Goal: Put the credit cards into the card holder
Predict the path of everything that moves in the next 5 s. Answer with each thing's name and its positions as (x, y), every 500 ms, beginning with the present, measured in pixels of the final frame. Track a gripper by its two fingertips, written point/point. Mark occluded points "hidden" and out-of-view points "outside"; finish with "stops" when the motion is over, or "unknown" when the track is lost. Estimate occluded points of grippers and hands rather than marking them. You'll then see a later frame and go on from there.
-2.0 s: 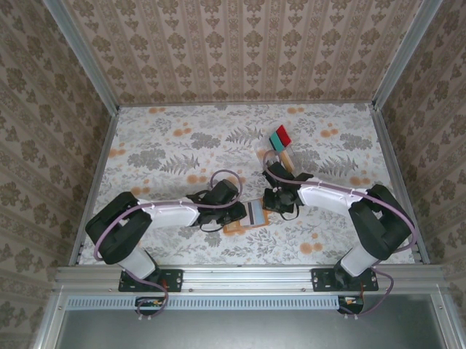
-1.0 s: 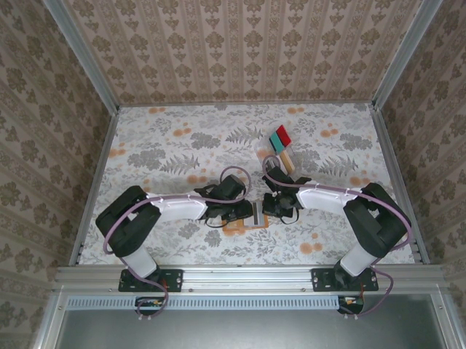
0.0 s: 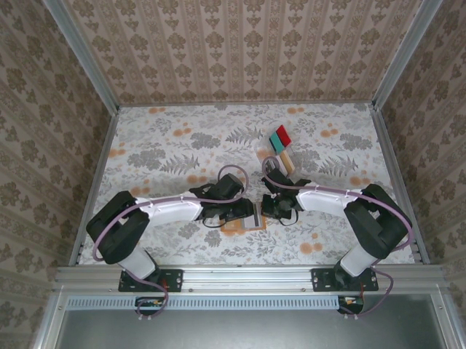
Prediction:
black patterned credit card: hidden hidden hidden hidden hidden hidden hidden (275, 172) (273, 172) (267, 172) (264, 171)
robot's left gripper: (240, 214)/(250, 212) (231, 210)/(243, 208) (213, 200)/(229, 196) (204, 199)/(223, 193) (202, 200)/(221, 194) (202, 201)/(220, 194) stops
robot's right gripper: (265, 214)/(267, 214) (262, 205)/(268, 206) (267, 175)/(275, 173) (267, 172)/(276, 168) (272, 172)/(279, 168) (277, 170)/(281, 168) (280, 168)/(282, 167) (279, 169)/(280, 169) (277, 171)/(279, 170) (275, 173)/(278, 171) (274, 173)/(275, 173)

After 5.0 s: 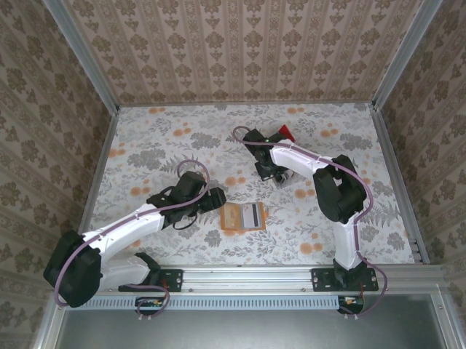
black patterned credit card: (264, 171) (266, 170) (268, 169) (260, 196) (258, 213) (261, 214) (260, 214) (260, 214) (259, 214) (255, 209) (256, 210)
robot's left gripper: (203, 204)/(221, 198) (203, 205)/(221, 198) (203, 206)/(220, 200) (207, 214)/(220, 209) (212, 217)/(222, 214) (215, 219)/(222, 217) stops
robot's right gripper: (274, 173)/(275, 173) (272, 170)/(273, 170) (272, 173)/(273, 173) (267, 201)/(267, 201) (263, 210)/(263, 210) (265, 210)/(265, 210) (263, 210)/(263, 210) (264, 210)/(264, 210) (262, 209)/(262, 209) (258, 207)/(258, 207) (265, 210)/(265, 210)

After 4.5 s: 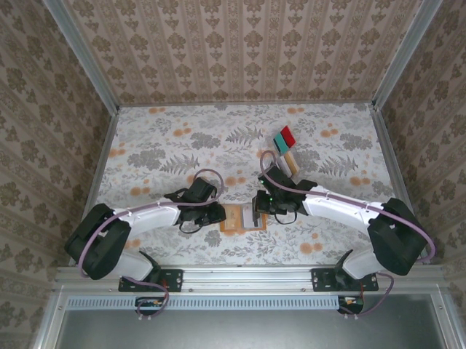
white card with black stripe: (250, 216) (249, 215) (248, 215) (246, 213) (231, 216) (232, 216) (231, 216) (229, 216) (229, 217) hidden hidden
black patterned credit card: (255, 209) (256, 210) (257, 211) (255, 208) (242, 211) (245, 212) (243, 214) (240, 215) (235, 216) (233, 218) (231, 218)
robot's right gripper: (258, 207)/(258, 207) (265, 210)/(265, 210) (261, 210)/(261, 210) (255, 207)/(256, 207) (244, 209)/(245, 209) (248, 211)/(249, 211) (246, 214)/(246, 214) (243, 215)/(244, 216) (239, 217)/(240, 217) (239, 217)/(243, 218) (236, 218)/(238, 219)

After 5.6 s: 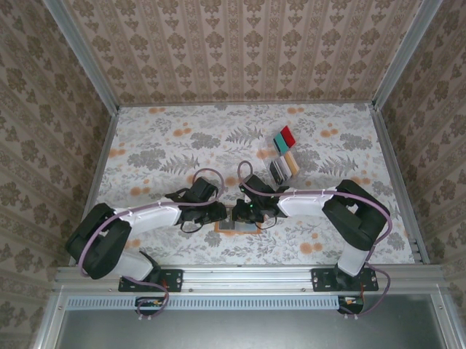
robot's left gripper: (216, 217)/(223, 215) (214, 216)/(222, 214) (212, 214)/(222, 211) (207, 211)/(222, 207) stops
robot's right gripper: (233, 219)/(236, 219) (233, 216)/(238, 217) (262, 180)/(271, 180) (272, 171)/(281, 169) (273, 176)/(280, 173) (275, 175)/(281, 172) (275, 175)/(282, 170) (277, 174)/(283, 170) (280, 171)/(284, 169) stops

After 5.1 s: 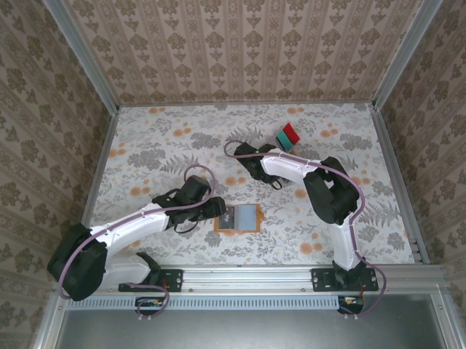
black credit card: hidden hidden (271, 168) (264, 176) (253, 177) (245, 178) (243, 179) (242, 181) (235, 191) (228, 201) (224, 211)
robot's left gripper: (206, 212)/(222, 208) (206, 212)/(222, 208) (207, 209)/(222, 205) (213, 196)/(226, 189) (226, 189)/(235, 181) (234, 184)/(240, 177) (236, 181)/(240, 174) (238, 179)/(241, 173) (238, 179)/(239, 178) (227, 186)/(227, 186) (219, 206)/(219, 206)
robot's right gripper: (283, 169)/(285, 167) (282, 168)/(283, 167) (281, 168)/(281, 167) (270, 176)/(271, 176) (258, 182)/(258, 182) (250, 180)/(250, 181) (249, 182)/(249, 182) (249, 181)/(250, 182) (250, 182)/(251, 183) (252, 191)/(257, 194) (241, 213)/(246, 213)

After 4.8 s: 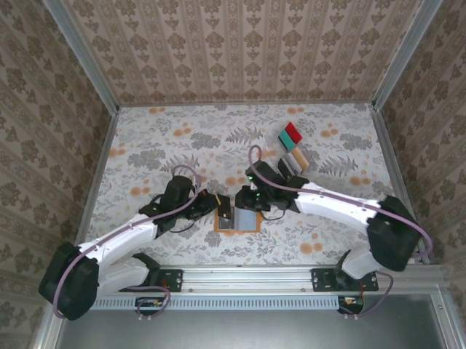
black credit card: (224, 207) (225, 213) (228, 215) (234, 215) (235, 215) (235, 215) (236, 215) (237, 215) (240, 218) stops
robot's left gripper: (219, 202)/(219, 202) (220, 209)/(220, 209) (224, 210)/(224, 210) (231, 211)/(231, 211) (226, 209)/(226, 209) (230, 209)/(230, 209) (232, 211)/(232, 211) (233, 211)/(233, 211) (234, 215)/(236, 215) (233, 217)/(239, 216) (235, 217)/(241, 215)
robot's right gripper: (237, 203)/(241, 204) (254, 212)/(259, 213) (265, 219)/(269, 219) (265, 219)/(269, 219) (266, 219)/(269, 219) (266, 219)/(269, 220) (265, 219)/(269, 220) (265, 219)/(269, 219) (265, 219)/(269, 219) (264, 218)/(267, 218) (263, 218)/(266, 218)

